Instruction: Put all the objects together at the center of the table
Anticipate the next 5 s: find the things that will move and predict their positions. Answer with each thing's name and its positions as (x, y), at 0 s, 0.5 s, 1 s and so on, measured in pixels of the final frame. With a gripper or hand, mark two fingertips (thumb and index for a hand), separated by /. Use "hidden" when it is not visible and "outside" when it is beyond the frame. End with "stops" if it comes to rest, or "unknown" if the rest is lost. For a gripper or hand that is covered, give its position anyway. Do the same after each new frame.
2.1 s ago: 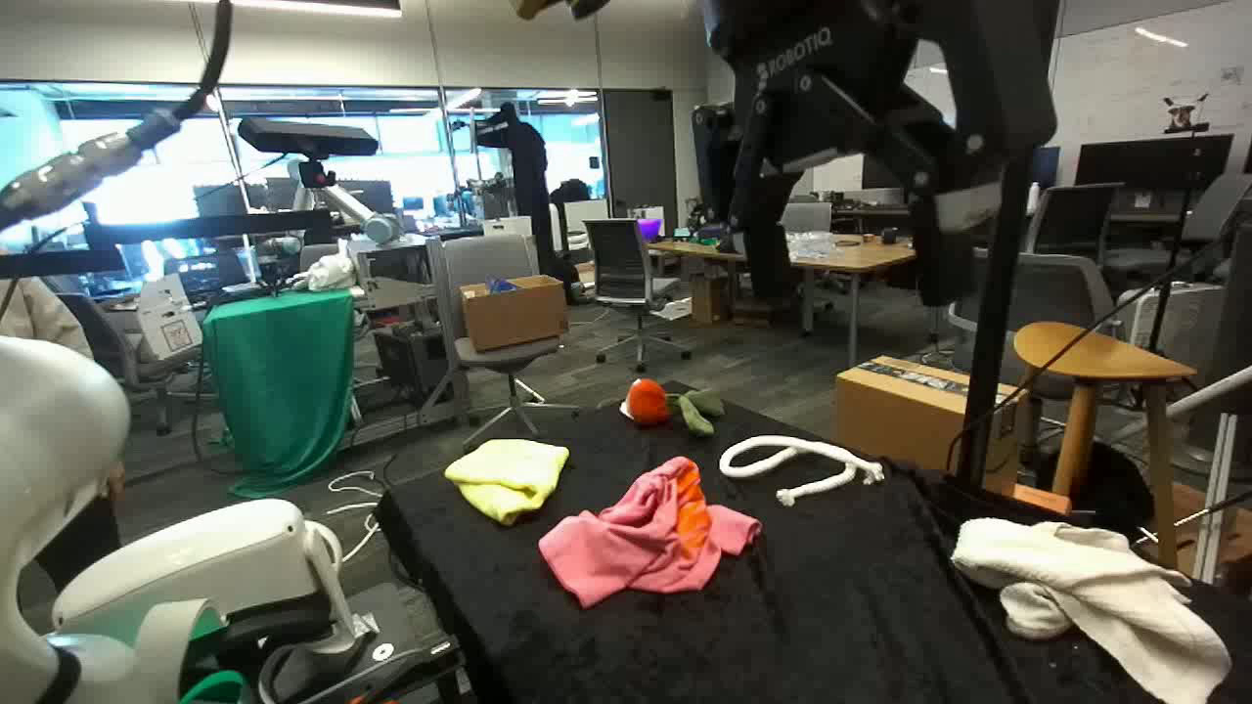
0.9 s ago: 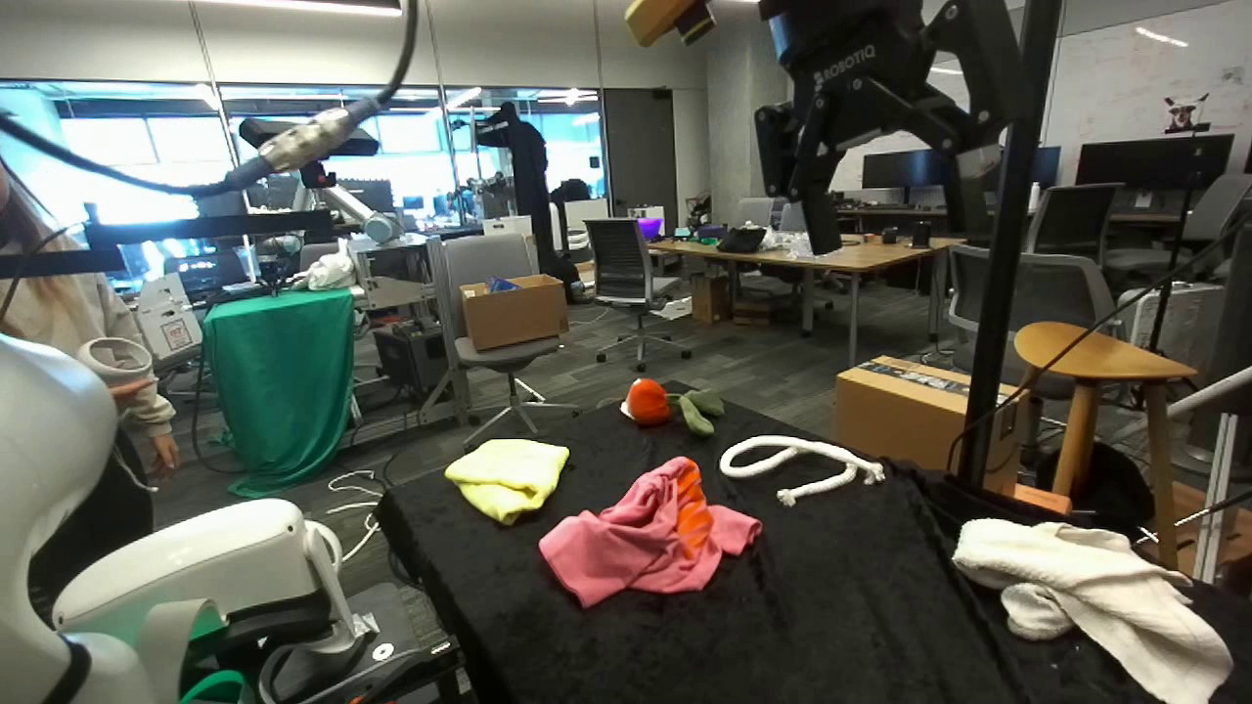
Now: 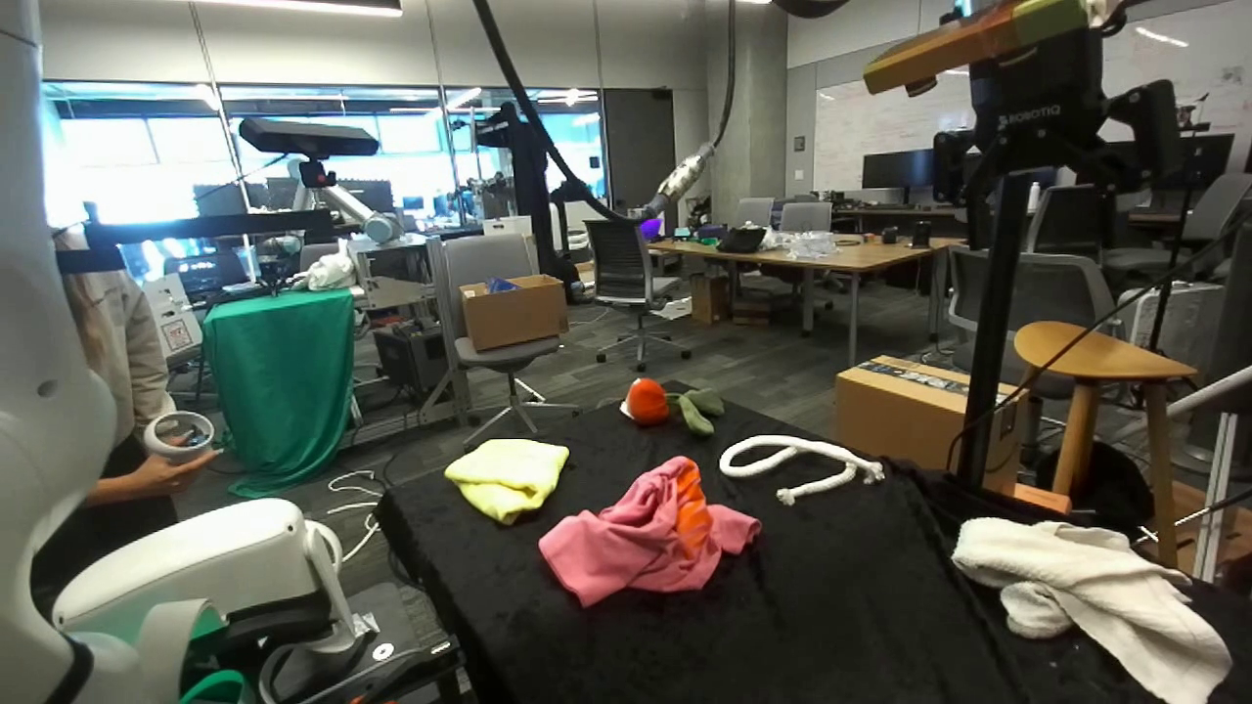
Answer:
hand on the left: outside outside (183, 478)/(168, 490) (185, 484)/(166, 497) (149, 506)/(130, 524) (120, 524)/(102, 545) stops
hand on the right: (186, 442)/(219, 452) (180, 493)/(214, 506) (176, 516)/(198, 526) outside outside outside outside outside outside outside outside
gripper: (1119, 245)/(991, 249) (1111, 316)/(998, 306) (1125, 398)/(1015, 376) (1144, 451)/(1037, 416) (1200, 481)/(1084, 440) (1186, 536)/(1074, 488) (1172, 600)/(1064, 543) (1163, 617)/(1059, 558) (1158, 618)/(1060, 561) (1122, 608)/(1081, 584) (1088, 601)/(1082, 597)

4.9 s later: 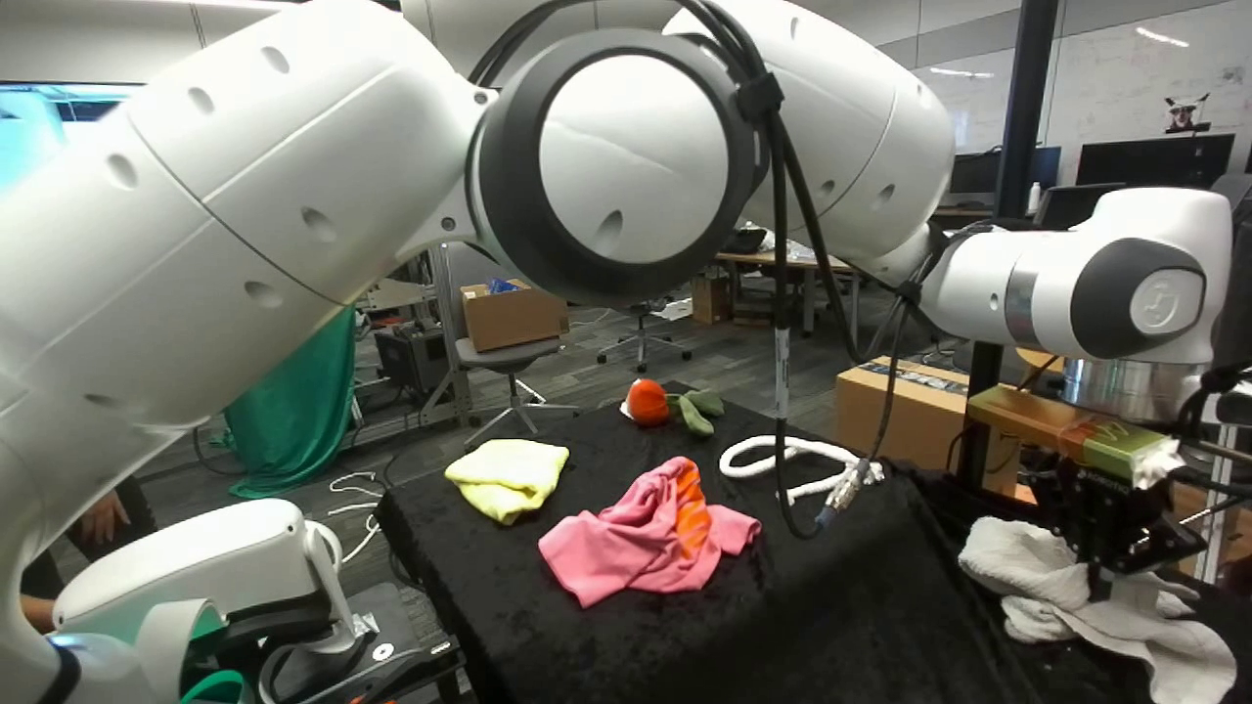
white towel: (1099, 604) (1110, 561) (1121, 518) (1099, 473) (1009, 425) (934, 385) (820, 401) (711, 408) (656, 443) (624, 484) (629, 507)
hand on the left: (127, 522)/(106, 542) (131, 517)/(113, 536) (135, 512)/(120, 530) (134, 509)/(122, 527) (127, 512)/(113, 530) (120, 508)/(108, 527) (125, 489)/(117, 505) (131, 487)/(121, 503) (131, 484)/(121, 501) (123, 483)/(113, 501) (120, 486)/(110, 502)
hand on the right: outside outside outside outside outside (61, 344)/(90, 350) (76, 334)/(112, 342) (107, 336)/(139, 340) (130, 357)/(160, 366) (153, 387)/(180, 395) (157, 418)/(183, 431)
gripper: (1098, 600)/(1092, 596) (1105, 567)/(1098, 564) (1174, 451)/(1165, 448) (1141, 354)/(1132, 353) (1048, 273)/(1039, 272) (960, 230)/(952, 230) (849, 257)/(842, 256) (724, 273)/(719, 272) (656, 301)/(651, 300) (624, 349)/(620, 348) (647, 394)/(643, 393)

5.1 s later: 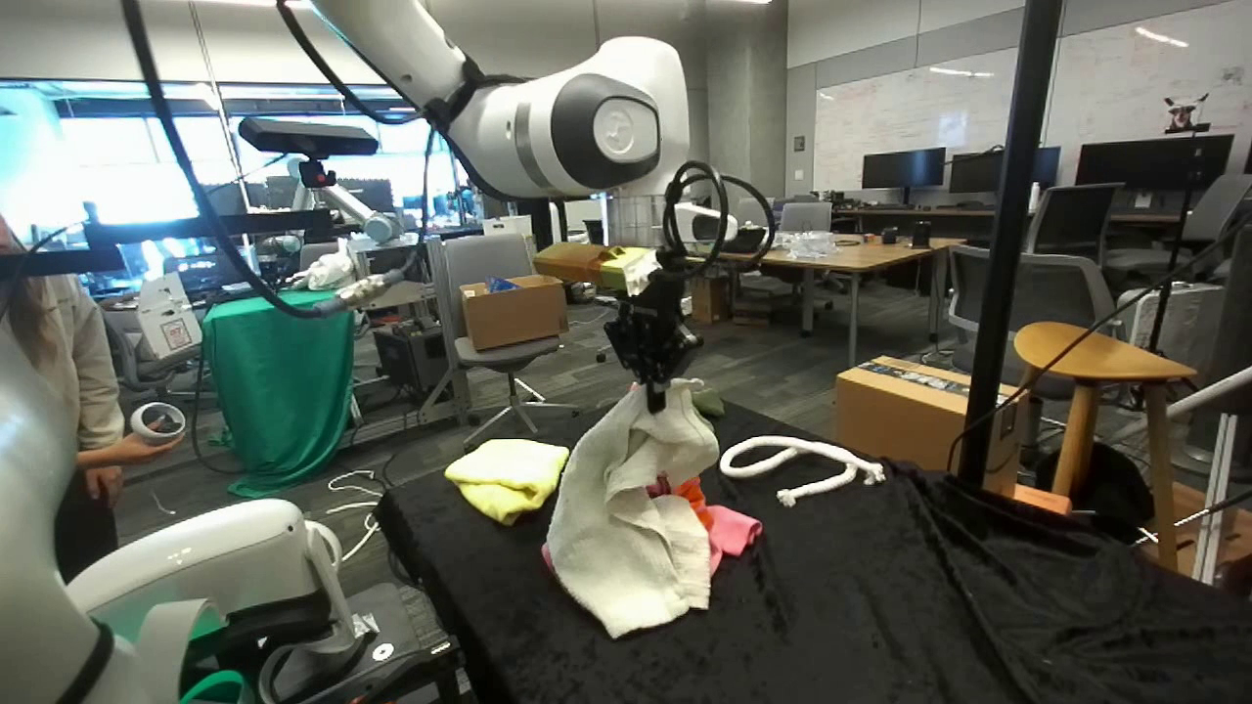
hand on the right: (159, 426)/(184, 440) (153, 418)/(186, 433) (163, 409)/(199, 422) (182, 404)/(220, 411) (201, 398)/(242, 400) (232, 408)/(268, 410) (248, 424)/(283, 426) (252, 439)/(286, 443) (255, 449)/(287, 456) (256, 461)/(288, 470) (260, 468)/(290, 478)
gripper: (657, 409)/(654, 407) (690, 449)/(671, 442) (727, 432)/(677, 416) (765, 367)/(706, 359) (769, 324)/(710, 321) (768, 331)/(712, 326) (767, 343)/(718, 338) (786, 369)/(740, 363) (787, 390)/(743, 383) (791, 406)/(747, 397) (791, 426)/(749, 415)

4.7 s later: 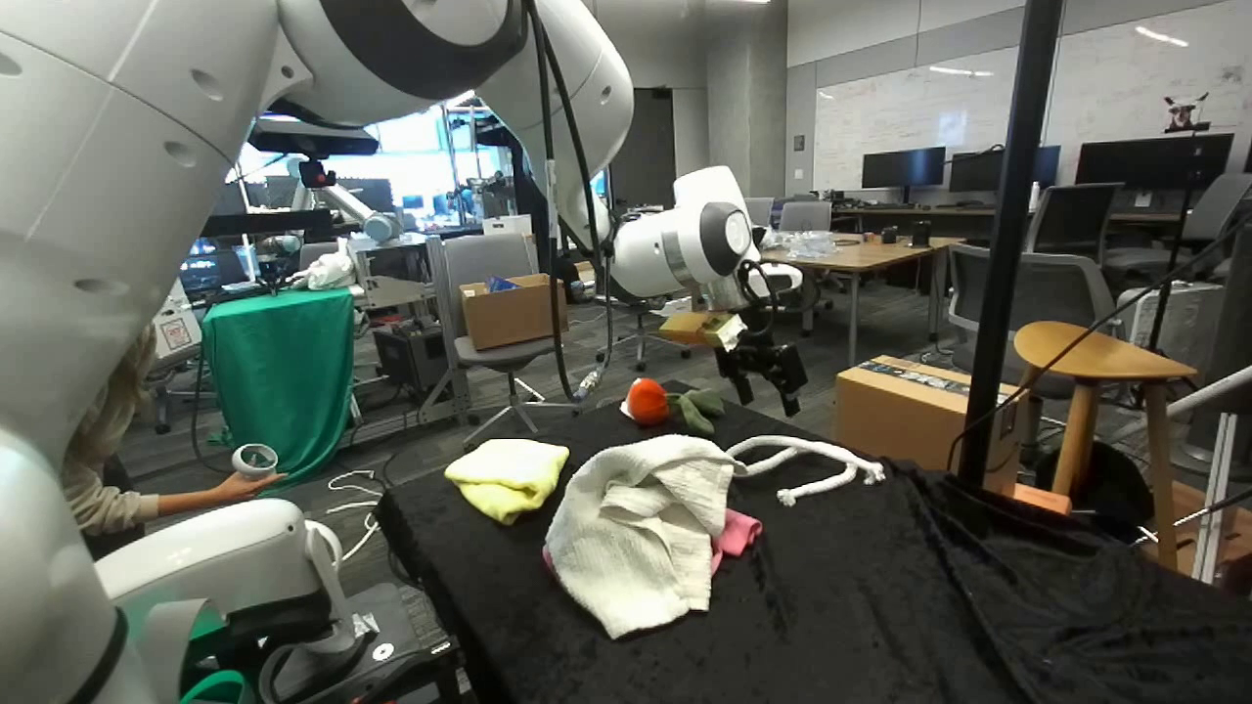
hand on the right: (256, 465)/(288, 475) (261, 469)/(291, 479) (266, 473)/(295, 483) (263, 478)/(290, 489) (259, 483)/(284, 494) (256, 487)/(280, 499) (258, 487)/(282, 499) (260, 489)/(283, 501) (252, 494)/(277, 506) (243, 498)/(270, 511) (233, 496)/(260, 510)
gripper: (792, 411)/(750, 402) (789, 431)/(748, 420) (784, 436)/(745, 423) (784, 440)/(745, 427) (784, 448)/(746, 435) (787, 455)/(750, 441) (787, 458)/(750, 444) (783, 462)/(755, 451) (775, 460)/(766, 457) (773, 463)/(770, 462) (780, 470)/(777, 468)

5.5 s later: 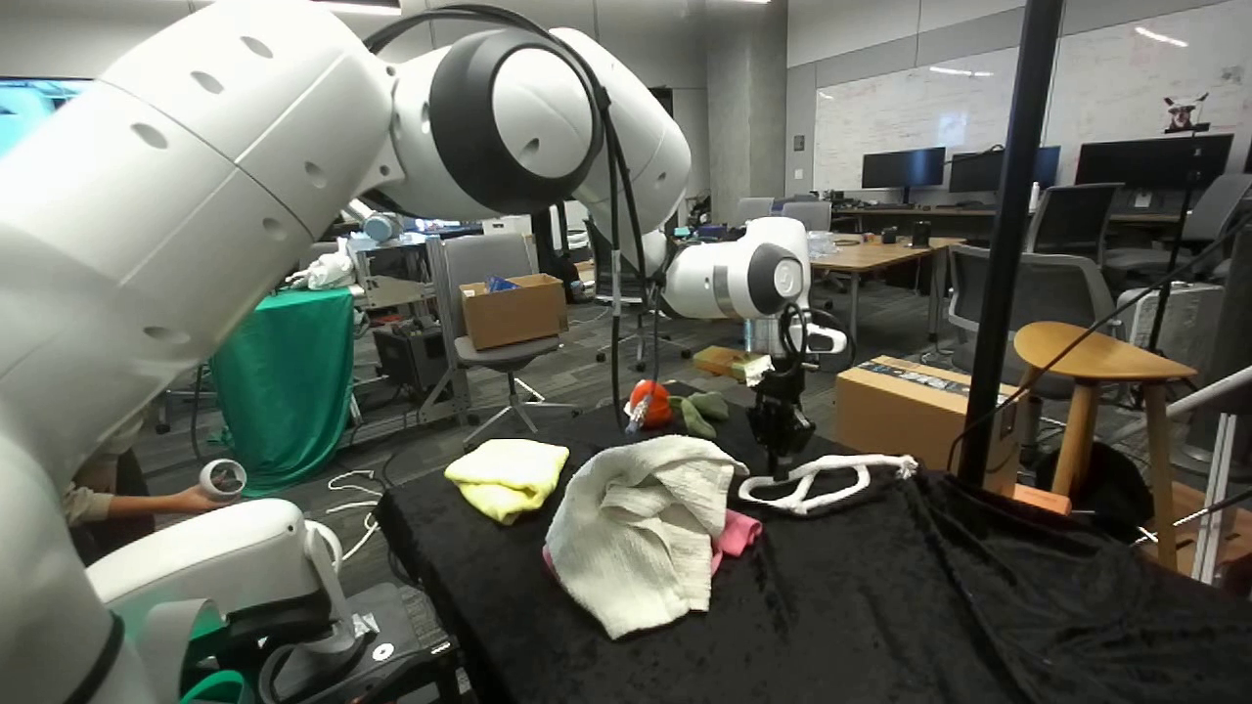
white rope: (822, 481) (812, 468) (803, 441) (810, 401) (814, 354) (787, 309) (745, 280) (708, 288) (618, 356) (580, 404) (600, 429)
hand on the left: outside (86, 487)/(102, 506) (88, 486)/(104, 505) (91, 485)/(107, 503) (90, 486)/(107, 503) (85, 488)/(104, 503) (82, 488)/(102, 503) (83, 487)/(102, 502) (94, 485)/(112, 499) (112, 476)/(126, 491) (115, 473)/(129, 489)
hand on the right: (221, 485)/(245, 501) (206, 433)/(230, 444) (184, 398)/(210, 409) (159, 360)/(190, 371) (127, 323)/(160, 333) (97, 291)/(131, 299) (95, 280)/(129, 286) (118, 289)/(147, 299) (160, 309)/(184, 323) (190, 327)/(210, 341) (205, 358)/(225, 371)
gripper: (782, 478)/(778, 477) (764, 451)/(760, 450) (756, 396)/(753, 396) (772, 348)/(768, 349) (779, 280)/(774, 282) (761, 203)/(754, 205) (733, 127)/(726, 130) (687, 138)/(679, 141) (593, 191)/(586, 192) (543, 253)/(537, 254) (550, 303)/(545, 303)

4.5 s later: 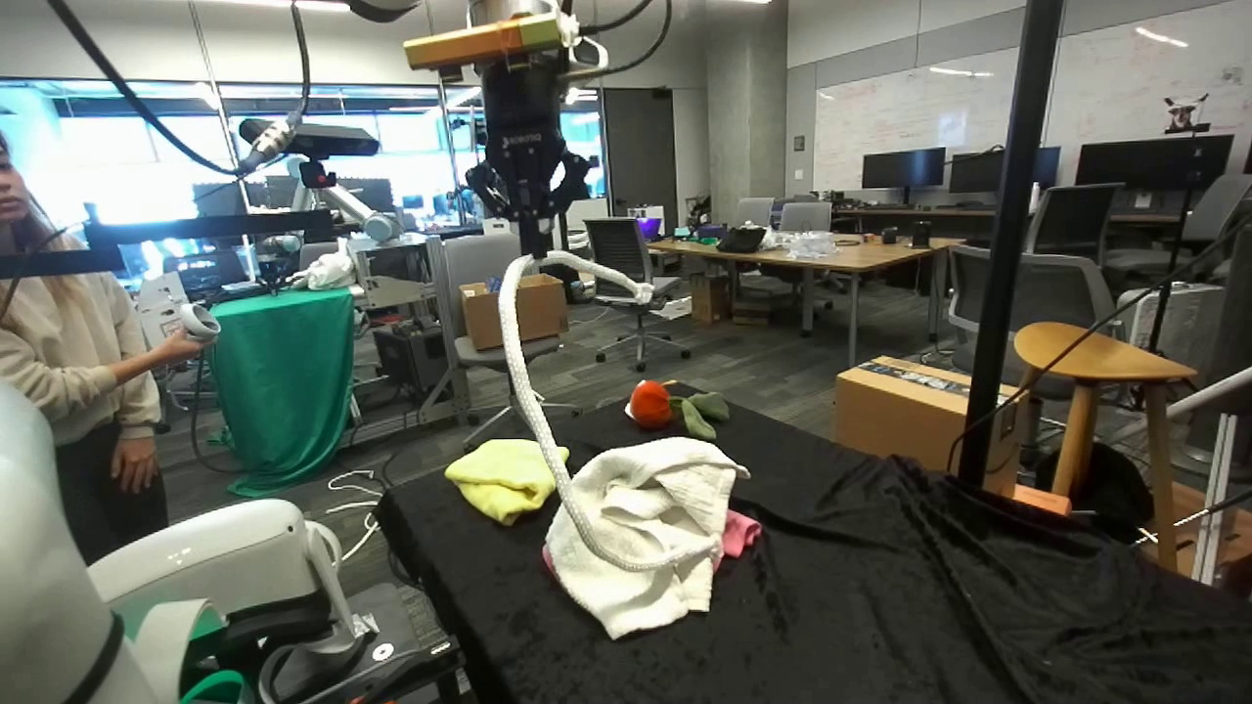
white rope: (577, 407) (601, 431) (626, 455) (651, 479) (681, 501) (692, 517) (680, 532) stops
hand on the left: (113, 475)/(127, 491) (115, 473)/(129, 489) (116, 471)/(130, 486) (117, 469)/(131, 485) outside outside (125, 471)/(143, 489) (124, 473)/(138, 489) (103, 482)/(116, 496) (90, 487)/(103, 502) (81, 490)/(95, 508)
hand on the right: (192, 329)/(211, 342) (206, 360)/(226, 373) (220, 392)/(241, 404) (219, 420)/(240, 433) (191, 443)/(208, 458) (173, 443)/(191, 460) (164, 423)/(185, 441) (168, 405)/(195, 420) (211, 379)/(247, 387) (243, 370)/(278, 375) (267, 368)/(298, 372)
gripper: (541, 258)/(535, 258) (554, 305)/(548, 305) (618, 334)/(614, 335) (690, 377)/(687, 377) (745, 424)/(744, 424) (759, 473)/(759, 473) (721, 473)/(720, 473) (736, 440)/(735, 440) (749, 364)/(728, 367) (710, 308)/(673, 317) (671, 301)/(626, 312)

